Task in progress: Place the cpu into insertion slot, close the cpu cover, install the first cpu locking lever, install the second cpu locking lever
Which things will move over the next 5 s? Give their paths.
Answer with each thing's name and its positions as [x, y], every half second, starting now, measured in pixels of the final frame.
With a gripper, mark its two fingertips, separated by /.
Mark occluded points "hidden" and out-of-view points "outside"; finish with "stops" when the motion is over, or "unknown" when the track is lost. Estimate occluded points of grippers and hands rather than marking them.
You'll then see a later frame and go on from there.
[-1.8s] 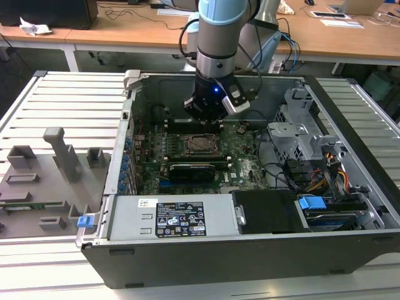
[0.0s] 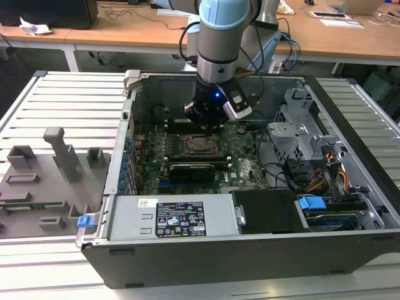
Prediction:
gripper: [208, 135]/[208, 135] [208, 129]/[208, 129] [209, 125]/[209, 125] [209, 136]/[209, 136] [209, 142]/[209, 142] [207, 147]/[207, 147] [201, 148]/[201, 148] [196, 151]/[196, 151] [194, 153]/[193, 153] [189, 154]/[189, 154] [185, 154]/[185, 154]

